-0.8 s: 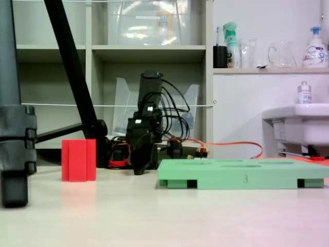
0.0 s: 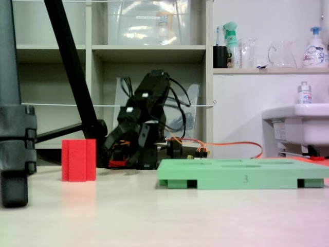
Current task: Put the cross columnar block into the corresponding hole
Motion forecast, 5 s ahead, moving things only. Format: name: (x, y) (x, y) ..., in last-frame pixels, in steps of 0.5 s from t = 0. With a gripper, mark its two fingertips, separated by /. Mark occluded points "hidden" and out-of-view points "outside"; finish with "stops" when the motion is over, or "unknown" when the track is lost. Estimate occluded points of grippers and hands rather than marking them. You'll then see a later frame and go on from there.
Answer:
red cross-shaped block: (79, 160) (79, 160) (79, 160) (79, 160) (79, 160) (83, 160) (100, 141) (154, 128) (190, 137) (198, 141) (197, 143)
black robot gripper: (105, 153)/(127, 165) (102, 104)/(127, 111) (82, 100)/(122, 118) (63, 134)/(107, 147) (57, 142)/(102, 153) (61, 147)/(103, 156) (81, 129)/(122, 136) (137, 118)/(176, 121) (172, 130)/(212, 131) (179, 134)/(219, 134) (178, 135)/(219, 136)

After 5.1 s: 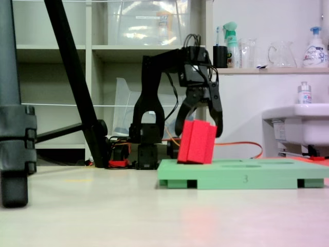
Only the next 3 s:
red cross-shaped block: (197, 143) (196, 149) (195, 155) (195, 160) stops
black robot gripper: (178, 135)/(218, 136) (168, 125)/(195, 126) (158, 115)/(172, 116) (146, 120)/(150, 120) (141, 162)/(144, 162) (140, 173)/(143, 173) (140, 173)/(143, 173)

